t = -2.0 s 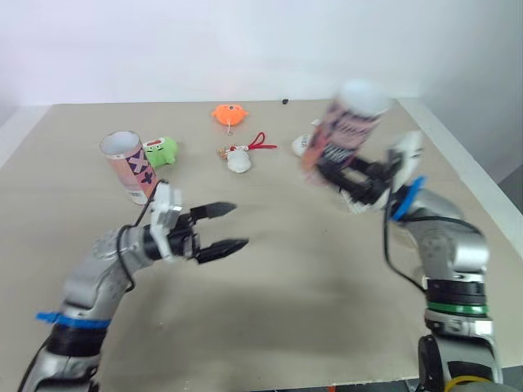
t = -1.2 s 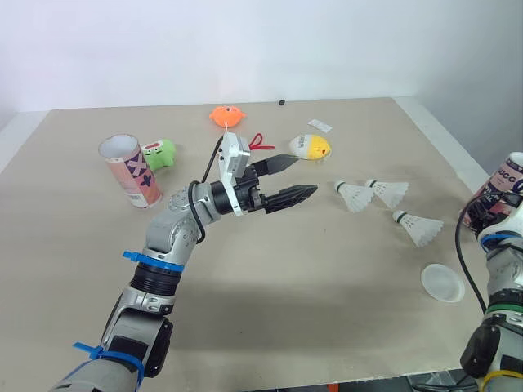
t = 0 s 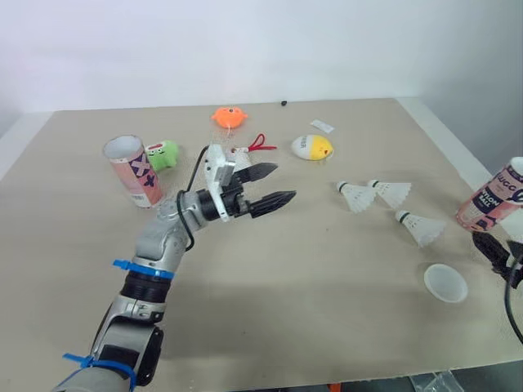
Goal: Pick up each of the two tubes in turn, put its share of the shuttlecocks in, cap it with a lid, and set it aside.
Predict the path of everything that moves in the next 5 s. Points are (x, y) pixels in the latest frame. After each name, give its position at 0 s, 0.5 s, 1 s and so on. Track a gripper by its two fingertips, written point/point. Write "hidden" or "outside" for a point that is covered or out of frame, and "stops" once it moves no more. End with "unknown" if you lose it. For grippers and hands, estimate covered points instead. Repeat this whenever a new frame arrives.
pink shuttlecock tube: (134, 171) (132, 170) (134, 169) (136, 168) (134, 167) (138, 163) (164, 160) (197, 203) (212, 234) (212, 244) (212, 245)
white shuttlecock: (355, 196) (355, 196) (355, 196) (355, 196) (355, 196) (355, 196) (355, 196) (355, 196) (355, 196) (355, 196) (337, 194)
left gripper: (278, 166)/(297, 193) (199, 212)/(225, 229) (139, 222)/(172, 228) (113, 205)/(150, 205) (125, 187)/(161, 187) (135, 178)/(167, 177) (155, 174)/(186, 178) (185, 207)/(202, 227) (199, 234)/(208, 263) (199, 245)/(208, 274) (199, 246)/(208, 275)
right gripper: (472, 233)/(508, 240) (322, 217)/(345, 203) (269, 205)/(290, 187) (273, 207)/(296, 190) (279, 205)/(305, 190) (287, 208)/(314, 192) (300, 221)/(324, 200) (325, 231)/(355, 214) (336, 220)/(371, 213) (332, 205)/(361, 198) (328, 201)/(343, 195)

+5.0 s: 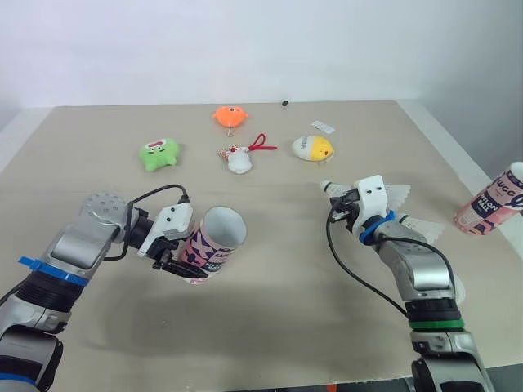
pink shuttlecock tube: (494, 200) (494, 200) (494, 200) (498, 203) (503, 206) (503, 206) (504, 206) (505, 207) (509, 213) stops
pink shuttlecock tube: (212, 245) (212, 245) (212, 244) (219, 246) (225, 248) (225, 249) (225, 249) (227, 249) stops
white shuttlecock: (341, 194) (289, 203) (237, 212) hidden hidden hidden hidden hidden hidden hidden hidden
white shuttlecock: (419, 228) hidden hidden hidden (428, 234) (403, 229) (378, 224) (340, 226) (273, 226) (244, 229) (241, 234)
white shuttlecock: (389, 193) hidden hidden hidden (400, 199) (400, 199) (401, 199) (404, 200) hidden hidden (408, 200)
white plastic lid: (444, 283) hidden hidden hidden (453, 290) (454, 291) (454, 291) (457, 292) (460, 294) stops
left gripper: (199, 246)/(208, 275) (199, 245)/(208, 275) (200, 245)/(209, 274) (206, 247)/(215, 277) (212, 249)/(221, 279) (213, 250)/(222, 280) (213, 250)/(223, 280) (215, 251)/(225, 281) stops
right gripper: (331, 200)/(346, 194) (286, 213)/(299, 203) (242, 226)/(252, 212) (326, 245)/(341, 232) (411, 264)/(431, 252) (388, 253)/(405, 243) (366, 243)/(380, 235) (332, 240)/(344, 233) (279, 241)/(277, 217) (311, 238)/(314, 215) (390, 231)/(407, 218)

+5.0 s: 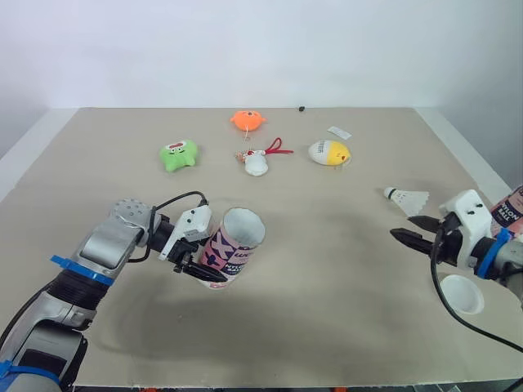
pink shuttlecock tube: (511, 215) (511, 215) (507, 211) (508, 214) (508, 216) (508, 216) hidden hidden (508, 219) (512, 224) (516, 229)
pink shuttlecock tube: (230, 248) (230, 248) (228, 250) (229, 249) (230, 247) (231, 247) (230, 248) (230, 248) (229, 248) (248, 251) (267, 254)
white shuttlecock: (408, 200) (408, 200) (392, 194) (317, 205) (255, 212) (246, 223) (242, 229) hidden hidden hidden hidden
left gripper: (218, 250)/(228, 280) (217, 250)/(227, 280) (216, 252)/(226, 282) (217, 250)/(226, 280) (217, 249)/(227, 279) (218, 249)/(228, 279) (218, 249)/(228, 279) (218, 248)/(228, 278) (217, 247)/(227, 278) (244, 250)/(251, 281) (270, 252)/(274, 284)
right gripper: (390, 231)/(407, 218) (393, 207)/(415, 198) (378, 197)/(391, 194) (309, 216)/(318, 208) (253, 230)/(255, 212) (271, 221)/(262, 195) (281, 208)/(279, 193) (255, 223)/(254, 213) (230, 238)/(228, 232) (319, 256)/(321, 245) (408, 274)/(413, 258)

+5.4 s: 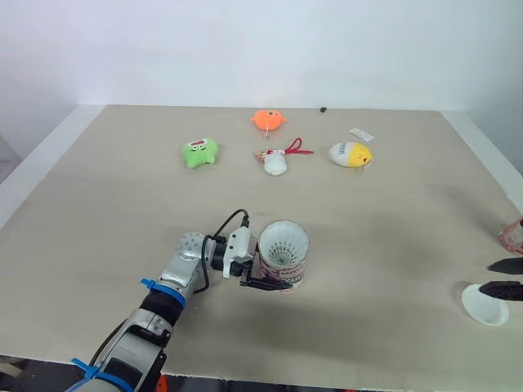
pink shuttlecock tube: (519, 233) (517, 229) (516, 226) (514, 223) hidden (511, 217) (511, 217) (511, 217) (511, 217) (507, 210) (507, 210)
pink shuttlecock tube: (283, 256) (284, 253) (285, 249) (286, 246) (284, 244) (279, 245) (278, 245) stops
white shuttlecock: (284, 247) (285, 242) (287, 237) (288, 232) hidden hidden hidden hidden hidden hidden hidden
white plastic lid: (485, 305) (439, 281) (393, 258) (347, 235) (293, 220) (286, 218) (281, 219) (282, 222) (283, 225) (279, 226) (279, 220)
left gripper: (291, 254)/(293, 286) (291, 251)/(293, 282) (290, 248)/(292, 279) (290, 245)/(292, 275) (287, 243)/(289, 274) (281, 243)/(284, 273) stops
right gripper: (479, 288)/(487, 268) (431, 264)/(437, 247) (384, 239)/(387, 227) (336, 215)/(337, 207) (284, 206)/(283, 199) (272, 207)/(270, 201) (266, 206)/(263, 201) (268, 208)/(265, 203) (270, 211)/(267, 206) (267, 213)/(264, 208) (270, 205)/(266, 201)

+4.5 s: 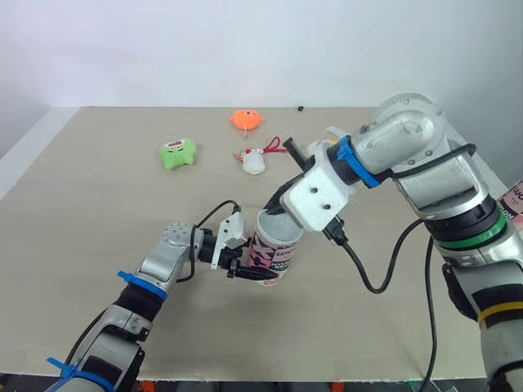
pink shuttlecock tube: (507, 210) (507, 210) (507, 210) (507, 210) (507, 210) (507, 210) (501, 207) (506, 215) (506, 217) (506, 219) (507, 220)
pink shuttlecock tube: (274, 247) (274, 245) (273, 245) (272, 246) (271, 246) (271, 246) (267, 247) (273, 247) (270, 247) (264, 248) (257, 250)
white plastic lid: (279, 226) (279, 220) (278, 221) (277, 222) (275, 223) (275, 223) (270, 225) (279, 226) (274, 225) (267, 226) (258, 229)
left gripper: (277, 245)/(279, 275) (277, 243)/(279, 274) (276, 244)/(279, 274) (276, 244)/(278, 275) (275, 245)/(278, 275) (275, 245)/(278, 275) (273, 246)/(275, 276) (274, 247)/(272, 287) (241, 242)/(240, 280) (213, 237)/(213, 274) (207, 231)/(208, 270)
right gripper: (267, 213)/(264, 208) (270, 205)/(266, 201) (271, 212)/(267, 204) (273, 219)/(267, 208) (275, 226)/(267, 212) (275, 227)/(272, 221) (270, 229)/(266, 224) (325, 229)/(324, 222) (304, 264)/(305, 237) (278, 290)/(281, 247) (252, 283)/(259, 246)

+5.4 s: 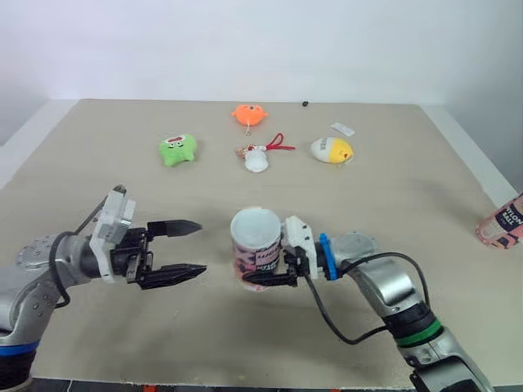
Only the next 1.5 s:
pink shuttlecock tube: (256, 249) (418, 189) (442, 193) (442, 193)
white plastic lid: (256, 228) (442, 159) (470, 169) (470, 169)
left gripper: (203, 227)/(207, 267) (261, 167)/(278, 198) (273, 159)/(293, 188) (248, 186)/(267, 211)
right gripper: (242, 278)/(249, 247) (384, 198)/(417, 189) (400, 201)/(435, 197) (413, 240)/(448, 241)

